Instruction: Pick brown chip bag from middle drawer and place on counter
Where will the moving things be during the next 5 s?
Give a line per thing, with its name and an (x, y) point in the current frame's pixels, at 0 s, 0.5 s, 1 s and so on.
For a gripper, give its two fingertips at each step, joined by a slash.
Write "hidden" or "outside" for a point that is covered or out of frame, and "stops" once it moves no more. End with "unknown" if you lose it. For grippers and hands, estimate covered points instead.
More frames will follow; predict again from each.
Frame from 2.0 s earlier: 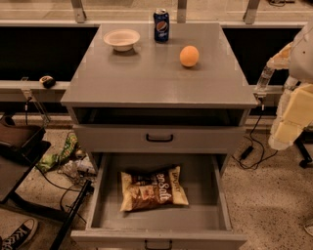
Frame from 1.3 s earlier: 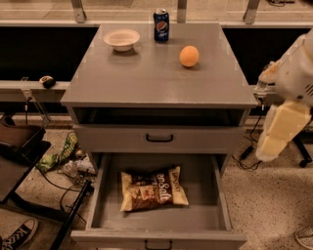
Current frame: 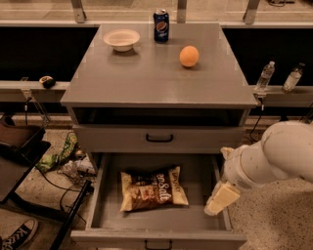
robot gripper: (209, 212)/(222, 150) (205, 213)/(219, 151) (191, 220)/(206, 164) (174, 224)/(189, 174) (163, 216)/(178, 171) (156, 208)/(171, 167) (154, 207)/(168, 166) (149, 204)/(163, 166) (148, 199)/(160, 169) (150, 193)/(157, 174) (151, 187)/(155, 179)

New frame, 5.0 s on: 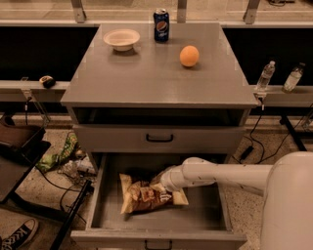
robot gripper: (151, 187)/(155, 179) (151, 186)/(155, 179) (151, 186)/(155, 179) (147, 197)/(158, 171) (147, 204)/(160, 166) (148, 209)/(161, 170) (149, 205)/(160, 174) (150, 199)/(158, 180) (151, 195)/(156, 186) (154, 193)/(157, 186) (156, 192)/(159, 186)

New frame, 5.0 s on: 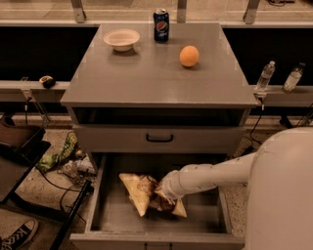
brown chip bag: (153, 194) (160, 190) (166, 174) (172, 158) (172, 149) (163, 134) (145, 100) (132, 59) (129, 40) (128, 46) (128, 56)
robot gripper: (156, 192)/(159, 186) (164, 188)/(166, 181) (170, 171)/(173, 164) (177, 155)/(179, 148) (176, 146)/(179, 140) (166, 131)/(169, 124) (146, 98)/(148, 91) (132, 58)/(135, 51) (129, 40)/(132, 34) (132, 47)/(135, 40) (131, 57)/(136, 43)

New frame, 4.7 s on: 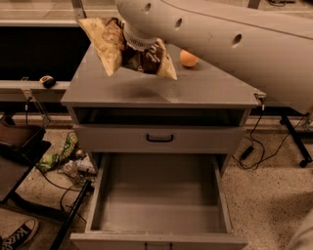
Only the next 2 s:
brown chip bag: (128, 48) (128, 60) (128, 71) stops
robot gripper: (133, 49)/(135, 42) (130, 61)/(137, 44) (127, 73)/(138, 45) (141, 49)/(150, 24) (155, 25)/(163, 2)

